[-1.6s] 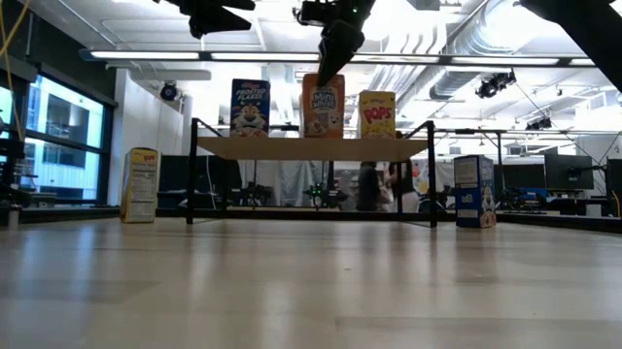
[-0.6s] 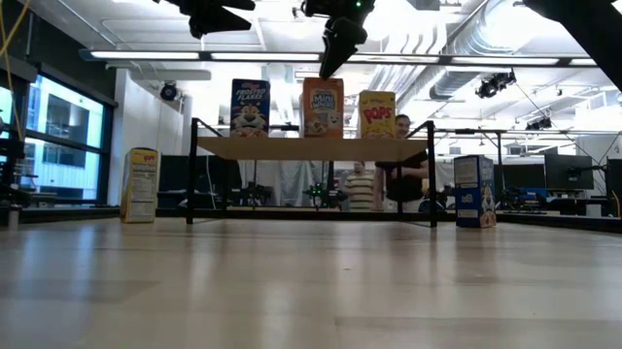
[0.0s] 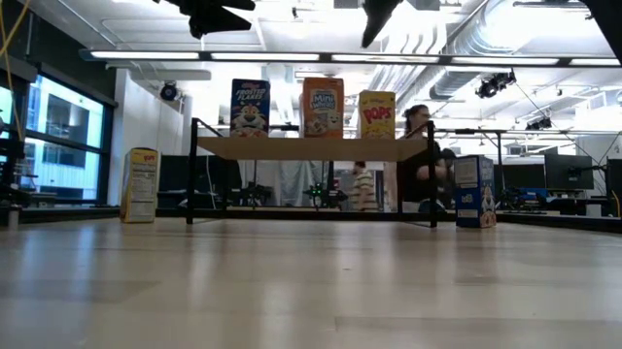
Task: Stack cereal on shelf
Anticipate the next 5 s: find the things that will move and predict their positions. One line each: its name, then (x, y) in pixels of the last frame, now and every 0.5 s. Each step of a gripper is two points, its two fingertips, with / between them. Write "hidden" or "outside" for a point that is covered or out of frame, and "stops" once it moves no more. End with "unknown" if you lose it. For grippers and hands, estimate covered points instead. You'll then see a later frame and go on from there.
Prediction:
robot's left gripper: (251, 27)/(254, 10) (251, 27)/(254, 10) (251, 27)/(254, 10) (251, 27)/(254, 10) (251, 27)/(254, 10) (251, 27)/(254, 10) (251, 27)/(254, 10) (251, 27)/(254, 10) (233, 59)/(240, 40) (169, 101)/(187, 86) (81, 74)/(110, 58)
robot's right gripper: (365, 51)/(364, 55) (408, 59)/(407, 64) (425, 67)/(426, 73) (443, 65)/(441, 74) (470, 91)/(463, 102) (483, 110)/(472, 120) (488, 111)/(475, 122) stops

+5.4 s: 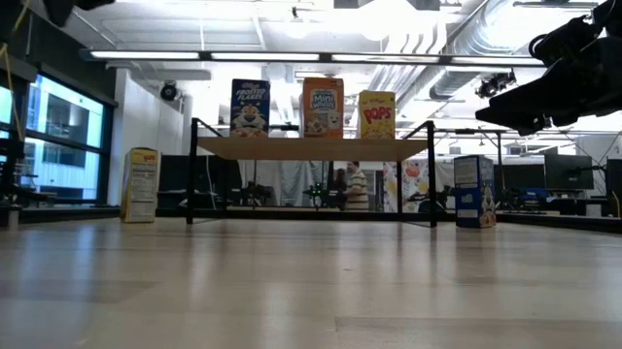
yellow Pops cereal box: hidden hidden hidden hidden hidden hidden hidden (117, 121) (237, 129) (297, 105) (321, 74)
robot's left gripper: outside/(51, 25) outside outside outside outside outside outside (110, 93)/(128, 83) (230, 110)/(239, 100) (276, 95)/(282, 85) (300, 64)/(299, 49)

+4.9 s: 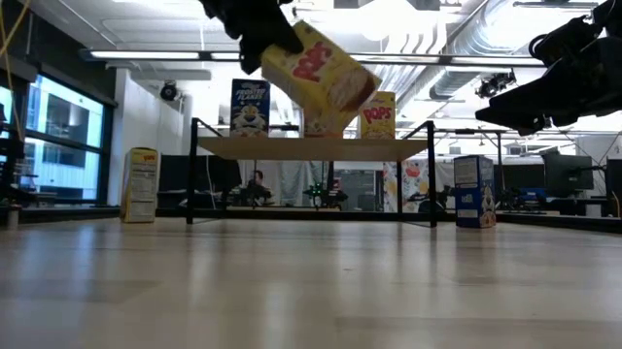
yellow Pops cereal box: (321, 78) (322, 59) (316, 40) (311, 25) (315, 32) (326, 26) (332, 38) (335, 39) (337, 40) stops
robot's left gripper: (298, 68)/(299, 53) (299, 50)/(296, 33) (289, 24)/(283, 0) (285, 18)/outside (286, 22)/outside (297, 17)/outside (305, 26)/(303, 5) (307, 29)/(305, 11) (311, 28)/(311, 11) stops
robot's right gripper: (488, 112)/(475, 123) (488, 112)/(475, 123) (487, 105)/(475, 122) (492, 98)/(476, 116) outside/(480, 21) outside/(444, 5) outside/(404, 18) outside/(362, 20) (353, 11)/(345, 45) (351, 21)/(343, 54) (349, 28)/(345, 50)

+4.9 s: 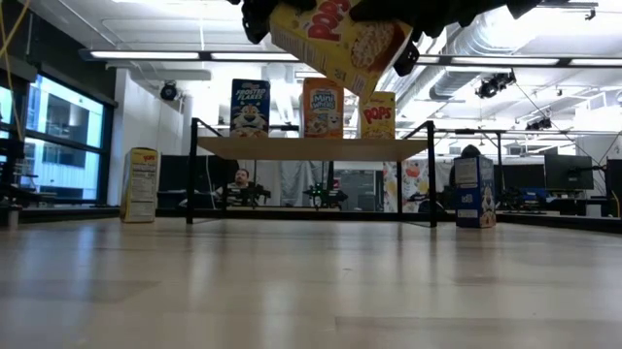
yellow Pops cereal box: (340, 38) (339, 35) (338, 32) (336, 28) (335, 24) (334, 20) (332, 16) (331, 12) (330, 8) (337, 25) (339, 28)
robot's left gripper: (312, 27)/(312, 9) (315, 32)/(317, 10) (328, 11)/outside (331, 5)/outside (334, 0)/outside (334, 5)/outside outside outside outside outside outside
robot's right gripper: (349, 28)/(345, 50) (347, 28)/(344, 50) (346, 26)/(343, 48) (345, 24)/(342, 45) (343, 21)/(341, 43) (341, 17)/(339, 40) (342, 15)/(340, 39) (343, 13)/(340, 37) (342, 12)/(339, 36) (345, 22)/(343, 46) (346, 25)/(344, 46)

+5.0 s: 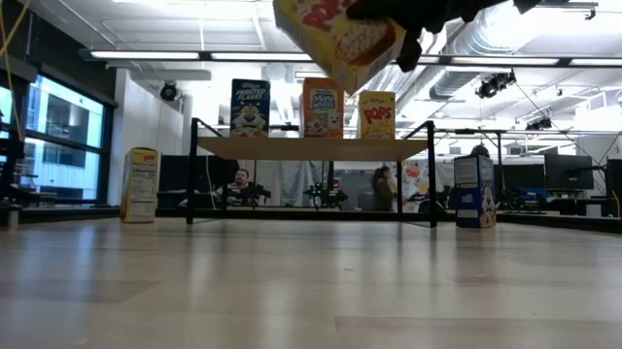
yellow Pops cereal box: (339, 28) (358, 29) (378, 45) (384, 44) (387, 43) (387, 43) (385, 55) (379, 75) (377, 84) (391, 73) (393, 79)
robot's left gripper: outside outside outside (253, 9)/outside (196, 59)/(190, 43) (173, 89)/(165, 80) (172, 99)/(166, 94) stops
robot's right gripper: (346, 25)/(344, 46) outside/(368, 3) (381, 49)/(381, 58) (392, 60)/(391, 69) (391, 50)/(390, 58) (391, 48)/(390, 56) (391, 63)/(391, 69) (385, 85)/(385, 90) (380, 94)/(381, 99) (397, 83)/(394, 88) (398, 88)/(397, 92)

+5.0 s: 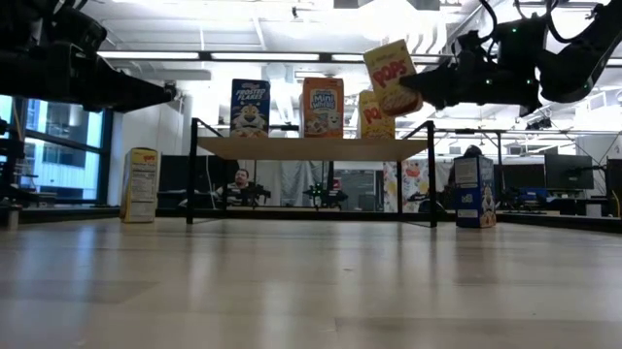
yellow Pops cereal box: (393, 79) (387, 87) (379, 94) (377, 100) (397, 108) stops
robot's right gripper: (398, 88)/(397, 92) (391, 97)/(393, 101) (382, 103)/(385, 107) (379, 109)/(383, 114) (379, 110)/(385, 117) (383, 109)/(389, 117) (395, 93)/(400, 102) (405, 82)/(410, 92) (420, 74)/(424, 86) (423, 77)/(425, 92) (405, 98)/(411, 110)

